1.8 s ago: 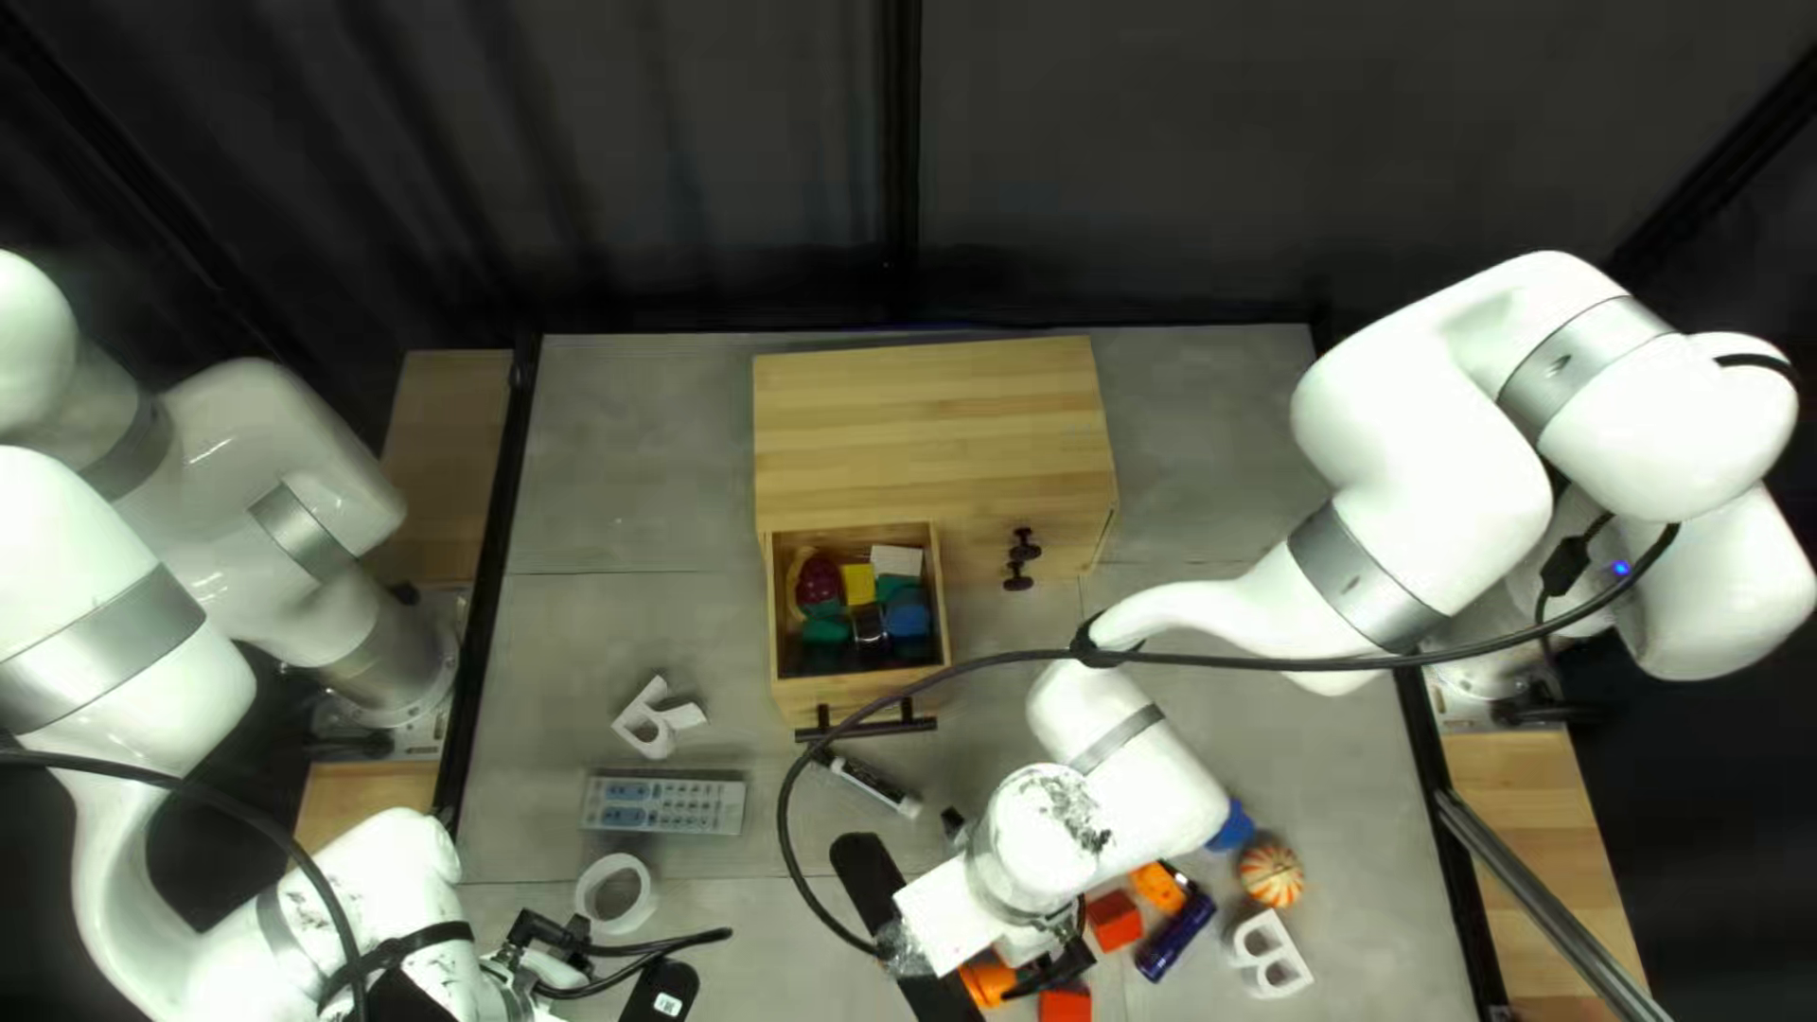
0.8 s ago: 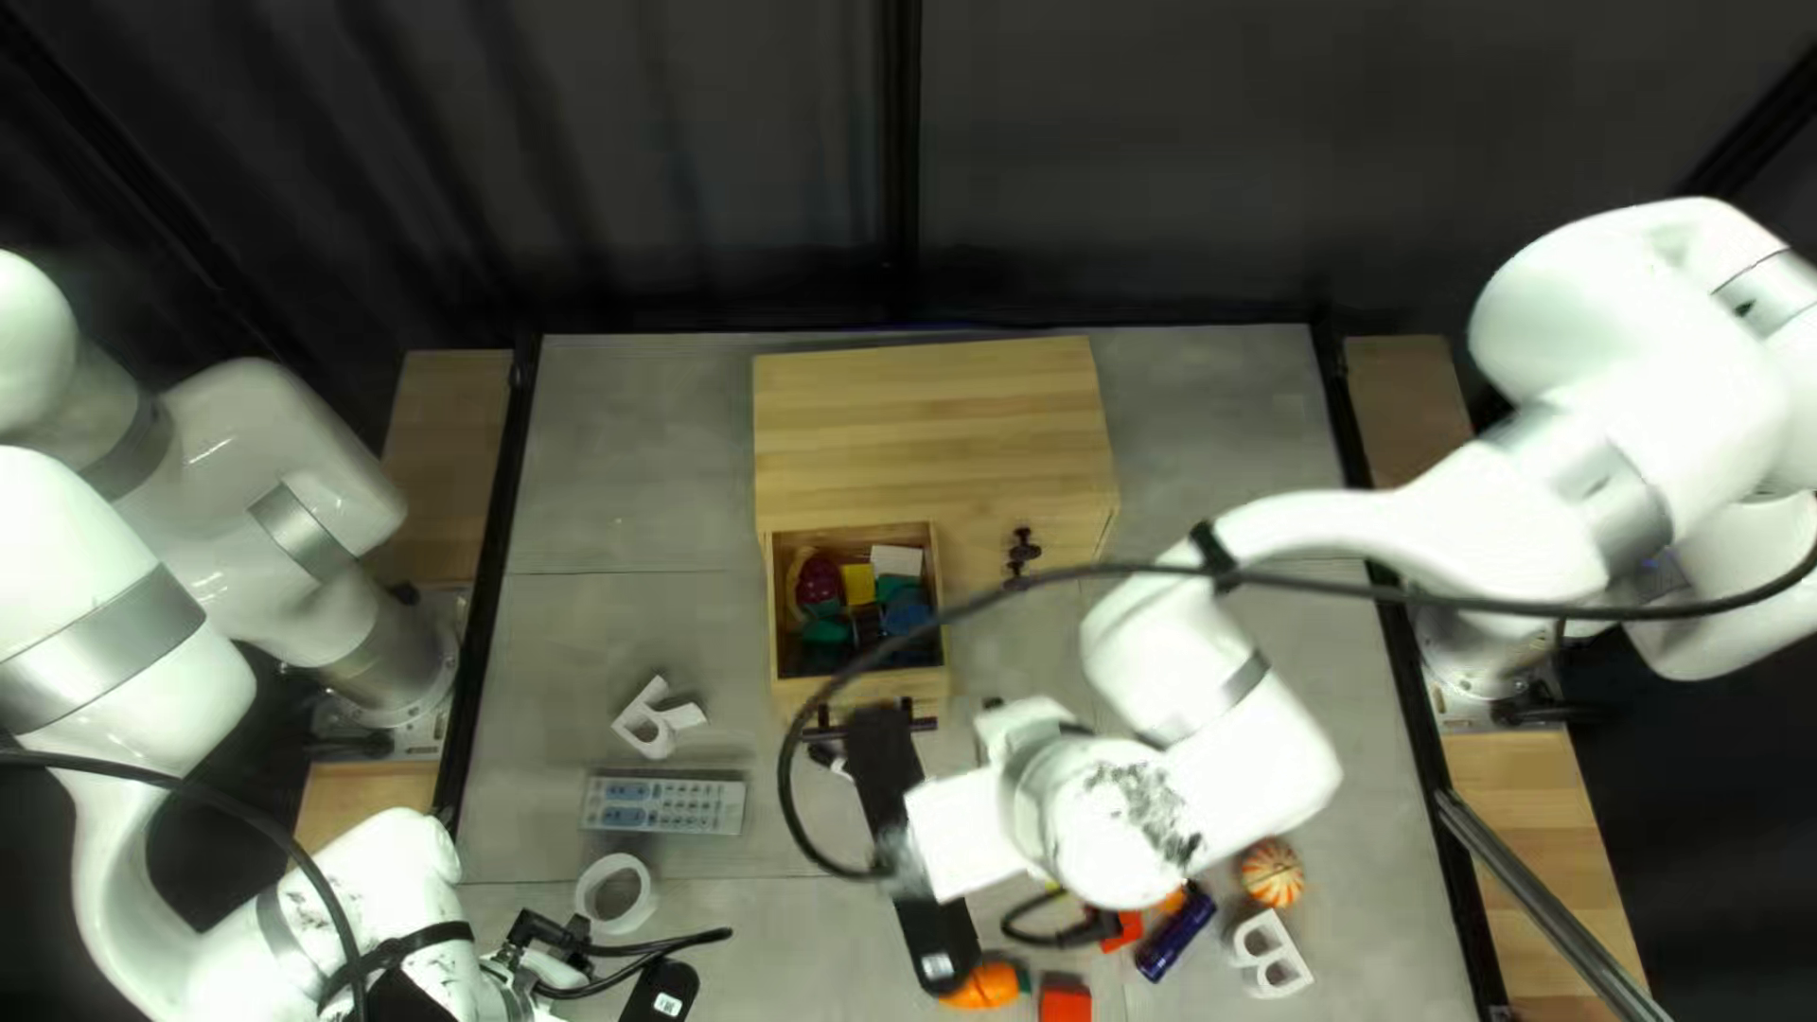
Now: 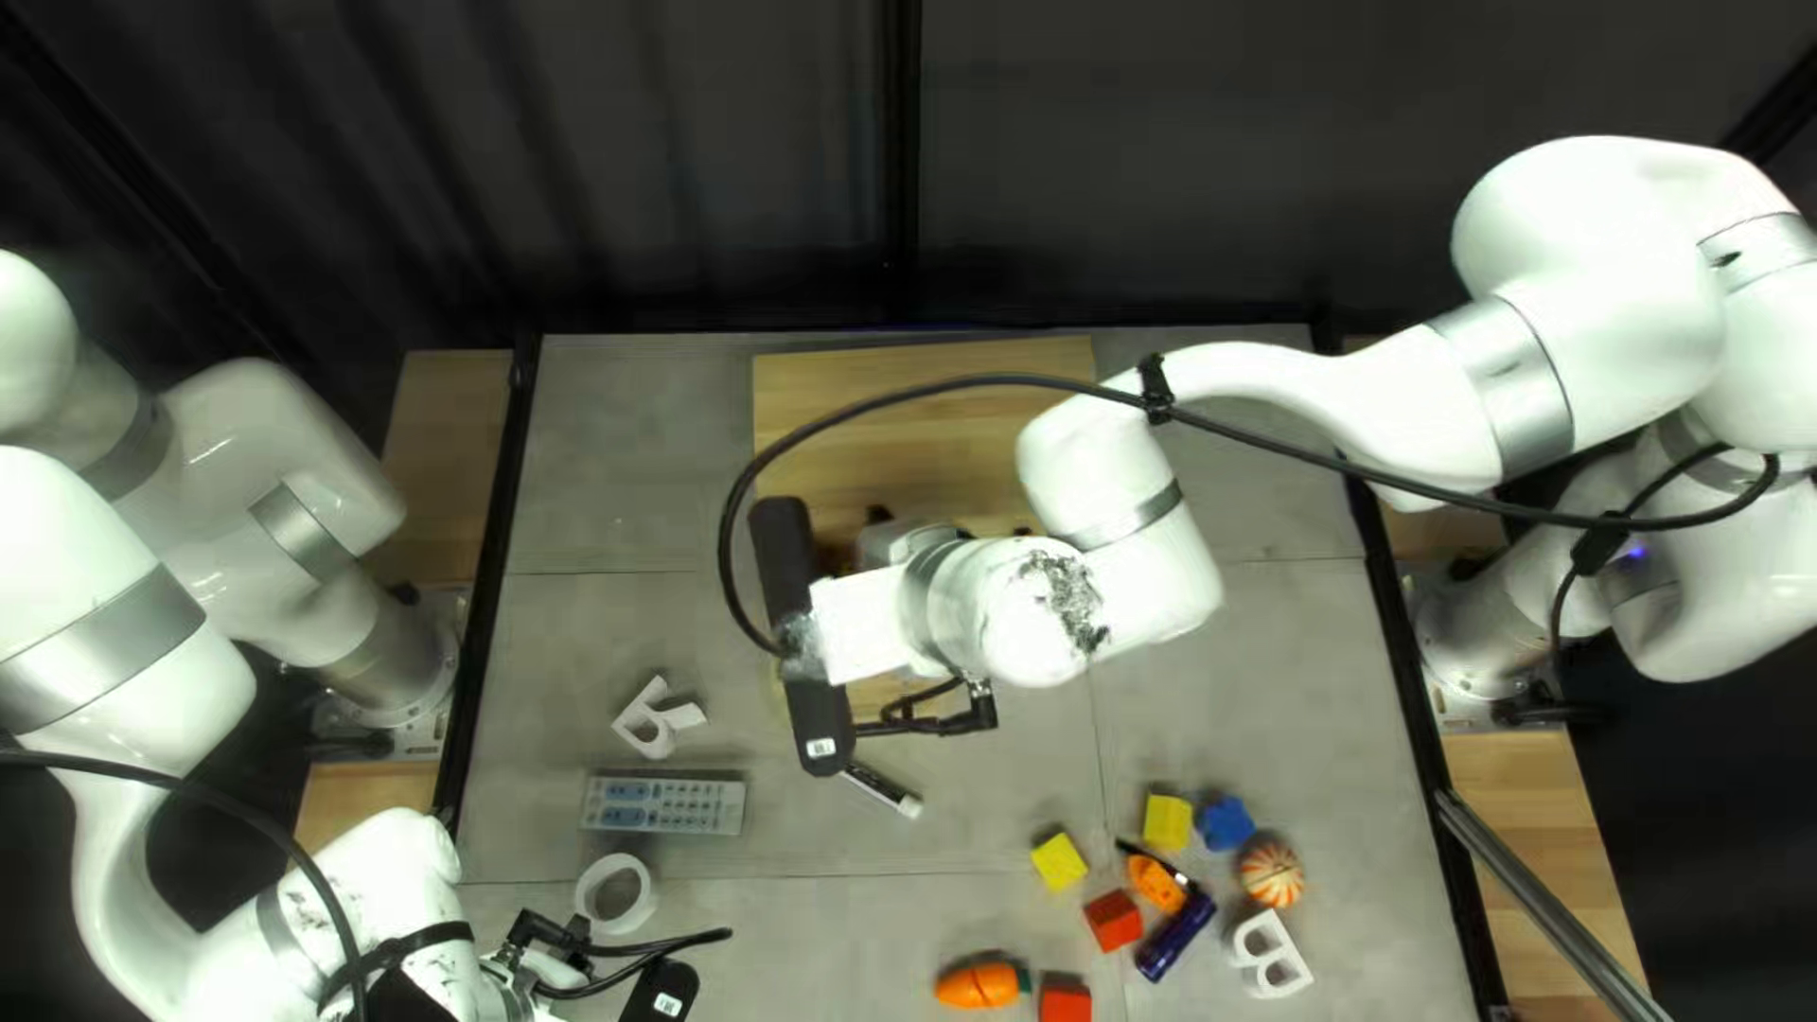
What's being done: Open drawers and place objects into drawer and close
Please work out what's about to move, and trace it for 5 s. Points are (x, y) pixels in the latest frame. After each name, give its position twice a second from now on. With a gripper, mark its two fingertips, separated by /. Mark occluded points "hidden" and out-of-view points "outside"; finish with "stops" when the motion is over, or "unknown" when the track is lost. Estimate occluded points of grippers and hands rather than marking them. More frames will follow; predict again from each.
right gripper: (891, 582)/(900, 650) (958, 674)/(924, 750) (1016, 749)/(949, 832) (1049, 774)/(978, 857) (1077, 807)/(1009, 891) (1086, 814)/(1023, 899) (1078, 834)/(1039, 886) (1041, 787)/(1015, 834) (999, 727)/(982, 775) (962, 674)/(953, 724) (1010, 776)/(1001, 859)

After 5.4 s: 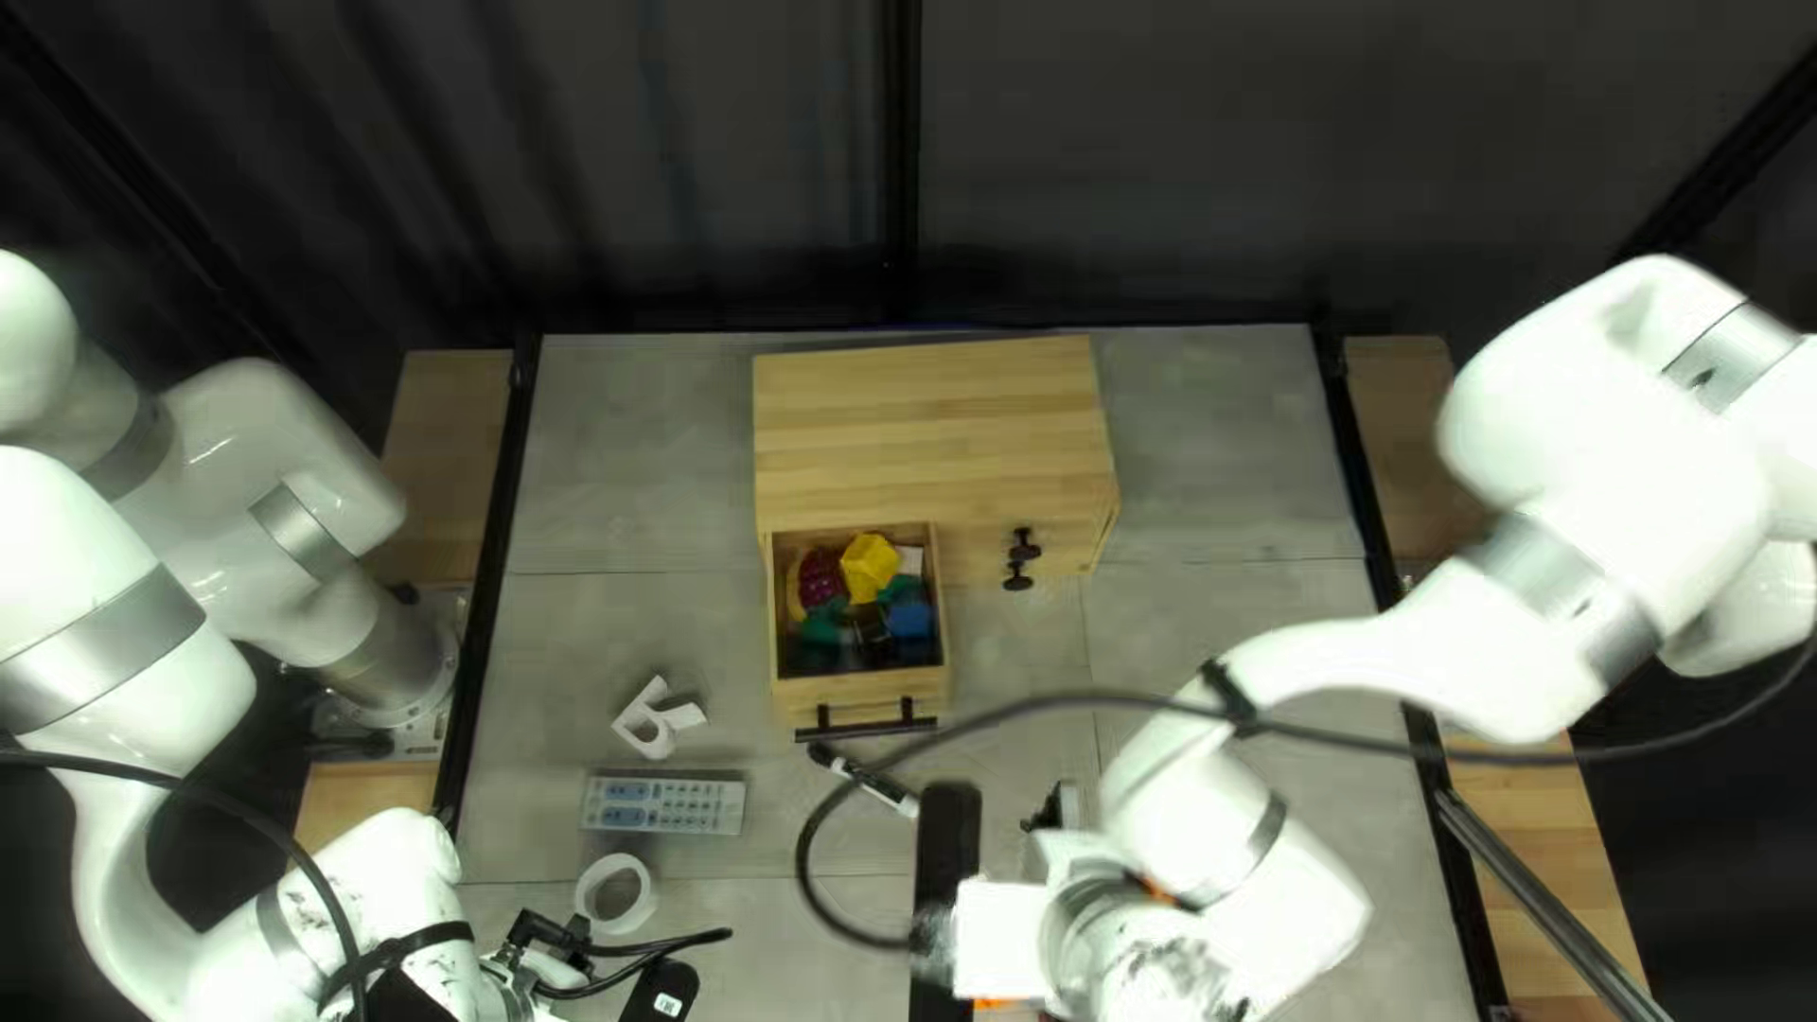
right gripper: (1045, 849)/(1036, 957) (1058, 916)/(1065, 1015) (1060, 949)/(1062, 1020) (1070, 954)/(1048, 1020) (1072, 966)/(1051, 1020) (1066, 964)/(1052, 1011) (1055, 930)/(1039, 980) (1020, 856)/(1001, 909) (943, 710)/(919, 768) (915, 671)/(894, 732) (973, 822)/(971, 880)

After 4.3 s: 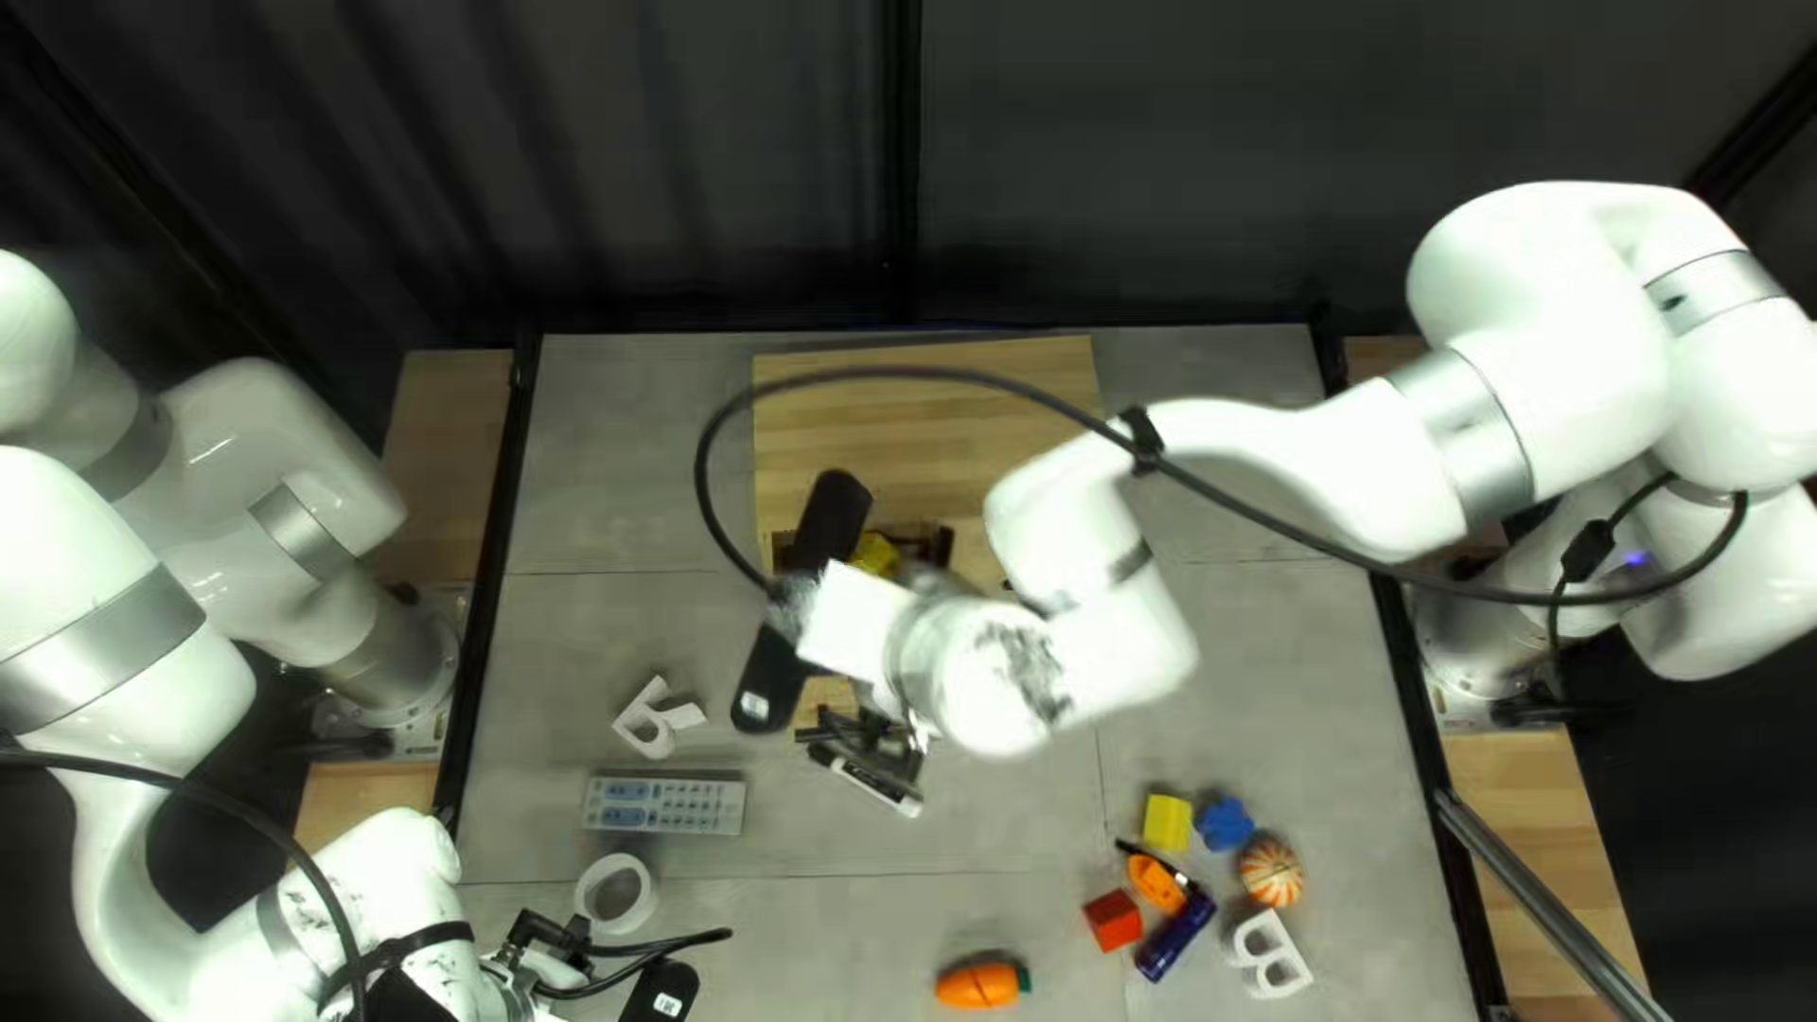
orange toy carrot: (982, 985) (982, 985) (982, 985) (982, 985) hidden (974, 955) (971, 926) hidden (869, 596) stops
right gripper: (894, 616)/(866, 679) (952, 768)/(943, 827) (1009, 919)/(1020, 975) (1005, 944)/(1021, 1020) (986, 937)/(996, 1020) (977, 932)/(982, 981) (946, 810)/(941, 863) (883, 592)/(857, 658) (962, 688)/(915, 782) (1118, 851)/(1048, 936) (1184, 829)/(1116, 913)

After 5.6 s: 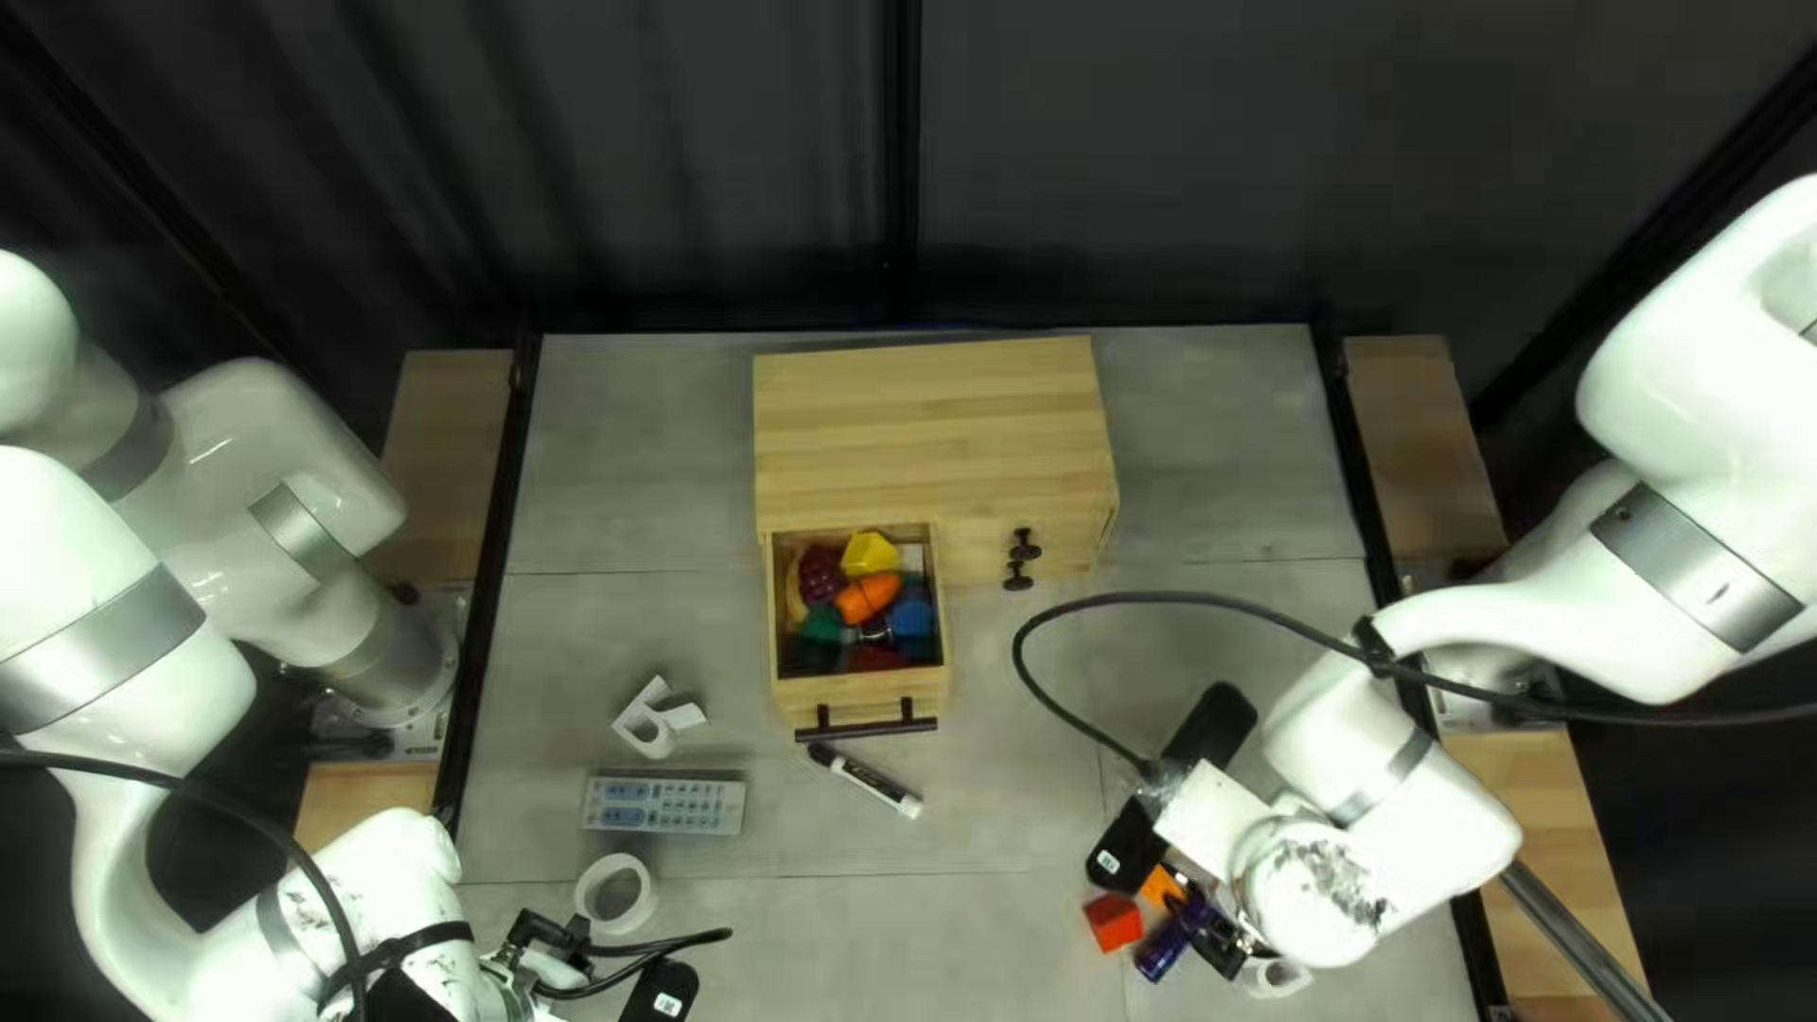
blue block: hidden hidden (1224, 823) (1224, 823) hidden hidden (809, 639) stops
right gripper: (1263, 803)/(1198, 886) (1263, 788)/(1198, 870) (1251, 791)/(1200, 855) (1207, 782)/(1173, 825) (1130, 738)/(1098, 783) (941, 644)/(912, 694) (985, 669)/(938, 752) (1109, 732)/(1062, 829) (1207, 765)/(1176, 867) (1264, 784)/(1244, 889) (1250, 778)/(1230, 881)

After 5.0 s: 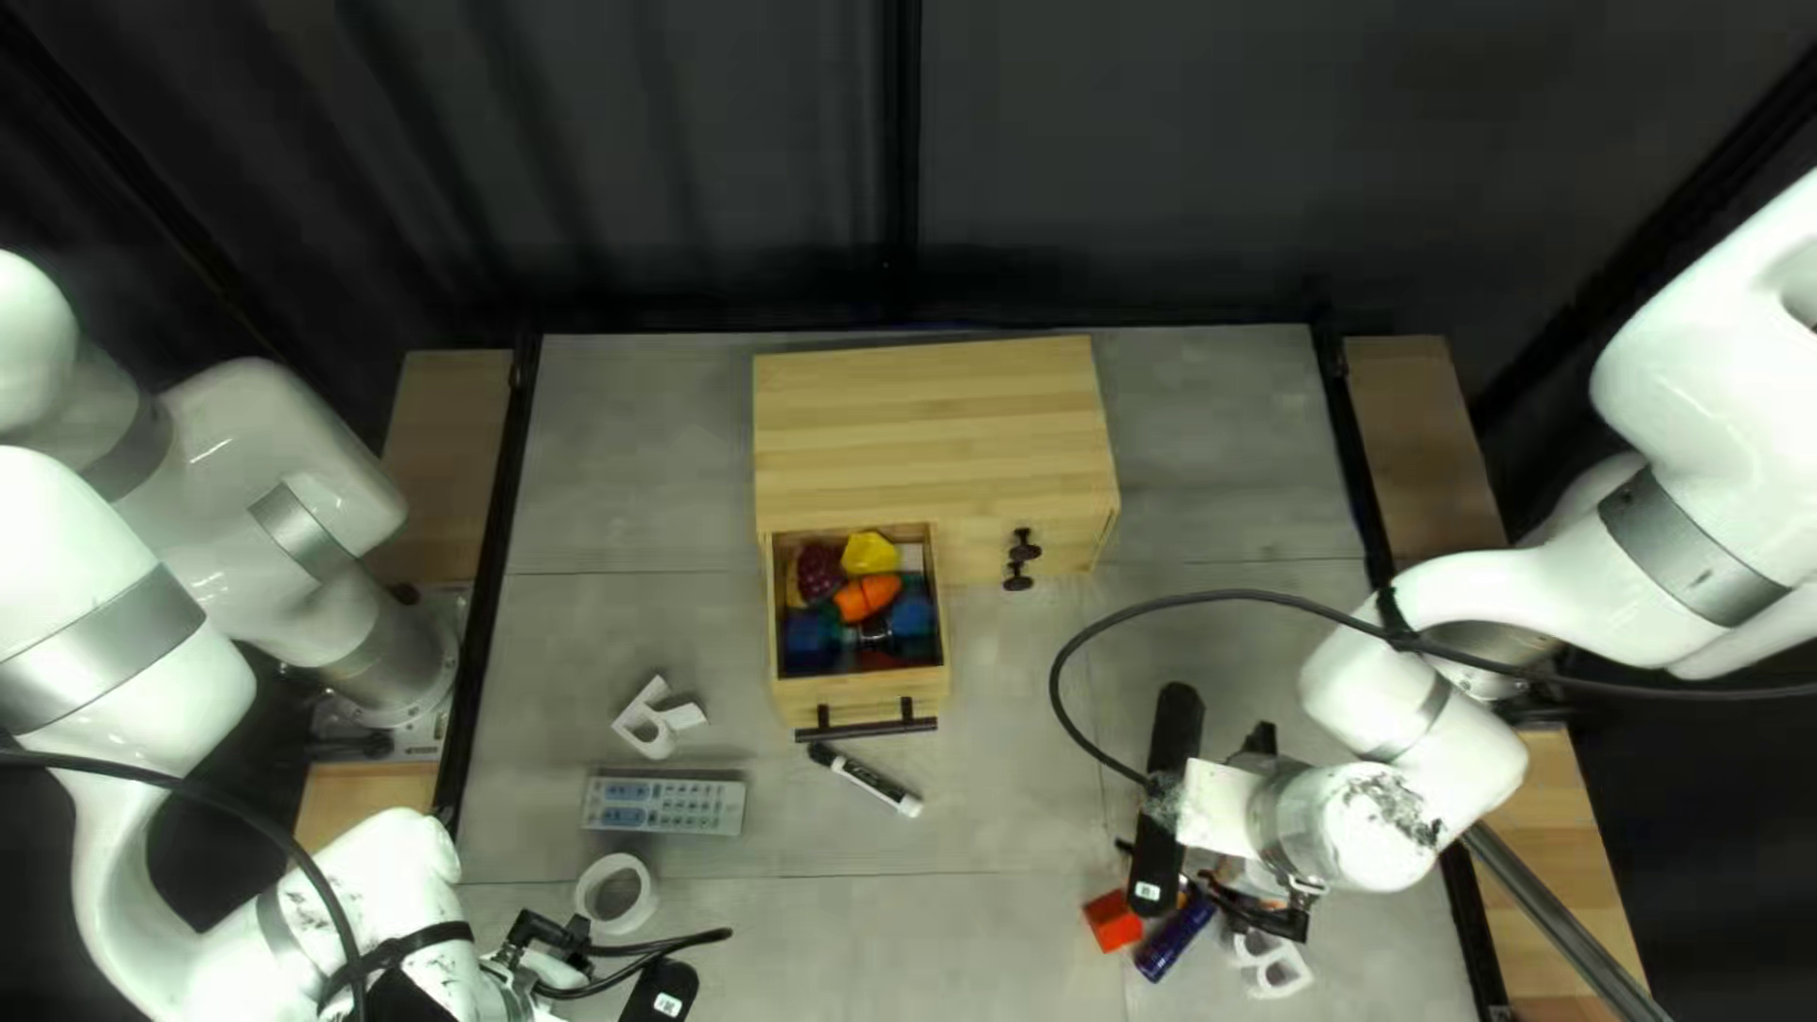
right gripper: (1249, 778)/(1229, 880) (1226, 758)/(1209, 860) (1210, 770)/(1196, 853) (1194, 781)/(1183, 847) (1178, 792)/(1170, 840) (1066, 671)/(1052, 720) (954, 551)/(934, 599) (918, 548)/(890, 637) (1042, 715)/(986, 807) (1174, 849)/(1104, 932) (1207, 839)/(1137, 918)

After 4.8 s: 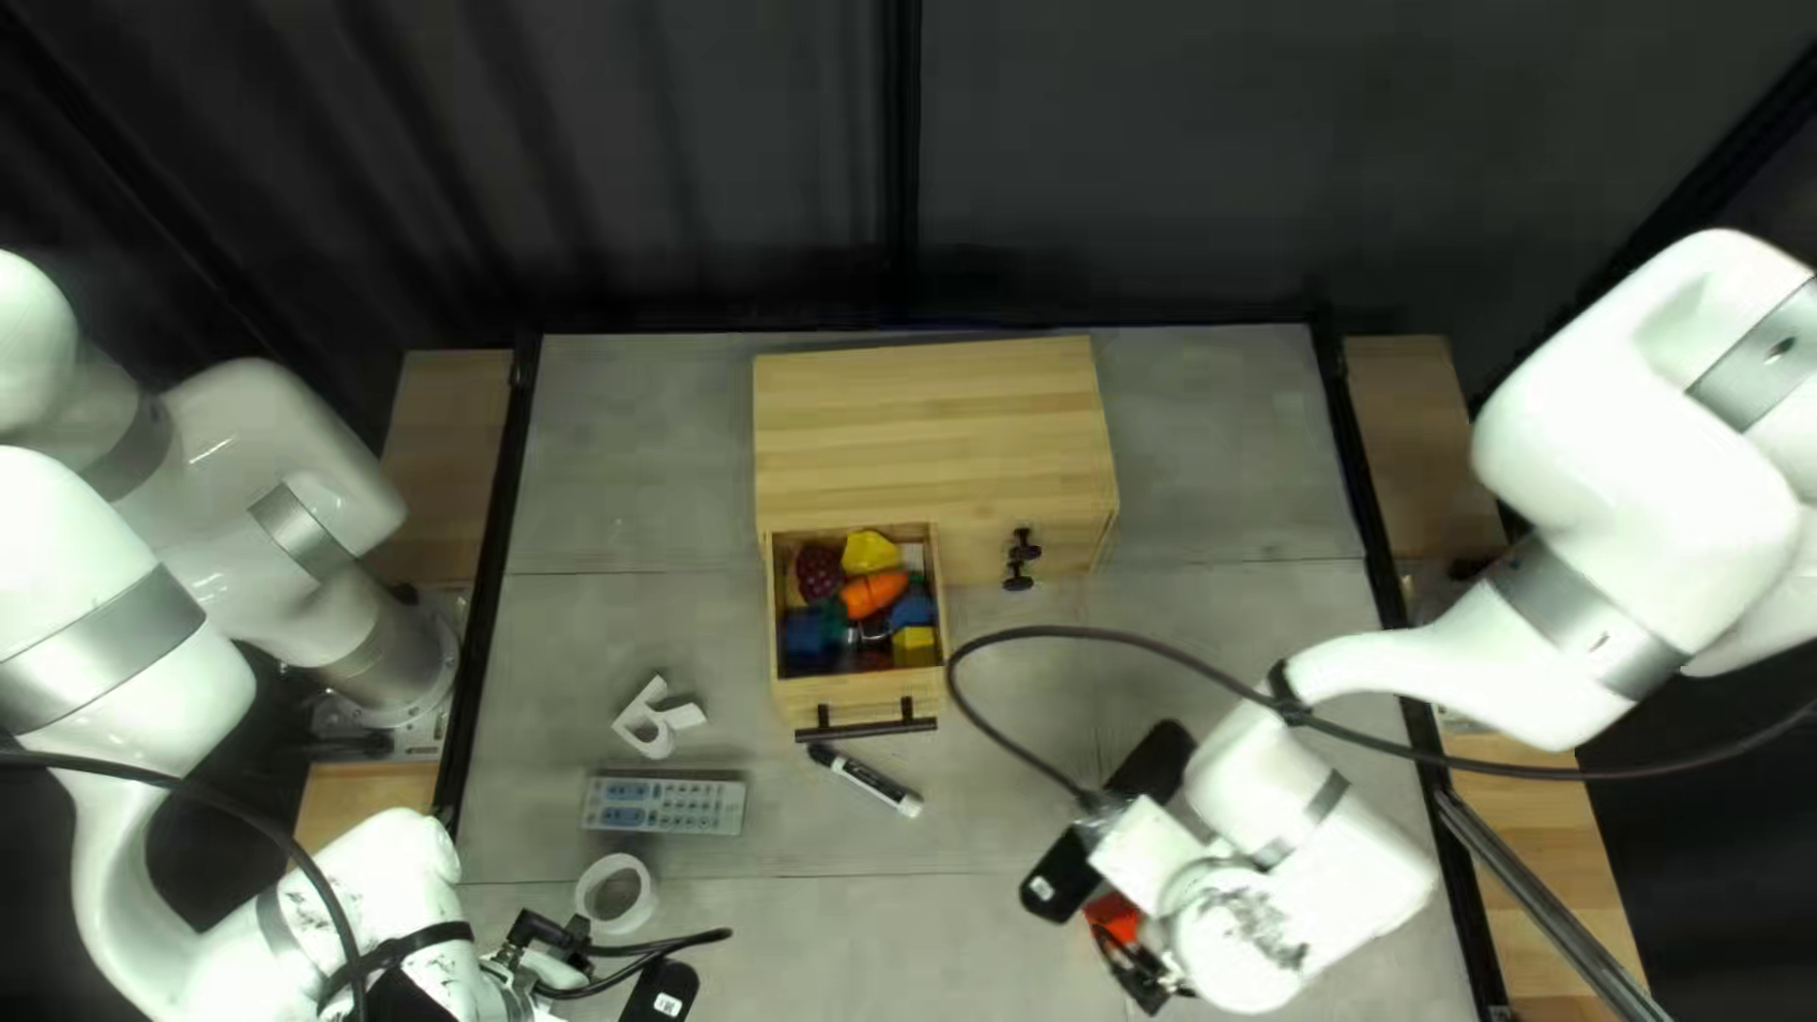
orange toy with dark tip: hidden (1153, 880) (1153, 880) (1153, 880) (1153, 880) (1153, 880) (1153, 880) (1153, 880) hidden hidden (1170, 840)
right gripper: (1204, 840)/(1133, 920) (1212, 838)/(1144, 914) (1212, 827)/(1147, 906) (1192, 834)/(1132, 911) (1173, 855)/(1141, 897) (1173, 857)/(1141, 897) (1173, 855)/(1141, 895) (1175, 853)/(1144, 893) (1184, 848)/(1153, 888) (1192, 843)/(1161, 883) (1213, 819)/(1174, 885)

